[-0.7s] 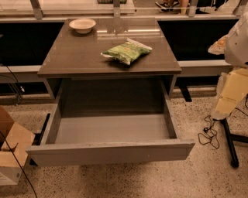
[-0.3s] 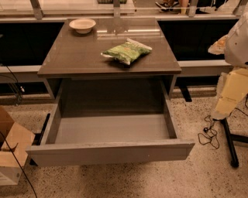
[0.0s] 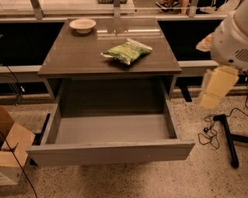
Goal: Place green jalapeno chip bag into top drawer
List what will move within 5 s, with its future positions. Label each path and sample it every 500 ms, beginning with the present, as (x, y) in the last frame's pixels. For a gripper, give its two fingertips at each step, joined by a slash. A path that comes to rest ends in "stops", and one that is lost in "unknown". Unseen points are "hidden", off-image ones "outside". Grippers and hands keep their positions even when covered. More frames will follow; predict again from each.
robot gripper with yellow fingers: (202, 109)/(198, 47) (174, 98)/(174, 40) (159, 93)/(161, 38) (151, 90)/(154, 39) (142, 87)/(146, 40) (130, 82)/(135, 41) (122, 75)/(128, 39) (118, 70)/(125, 37) (119, 66)/(125, 41) (123, 62)/(126, 47) (128, 57)/(129, 52)

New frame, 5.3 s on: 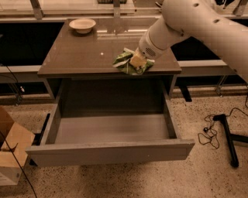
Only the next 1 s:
green jalapeno chip bag: (133, 63) (128, 82) (120, 109)
robot gripper with yellow fingers: (132, 65)/(132, 60) (128, 81)/(129, 77) (121, 105)/(122, 102)

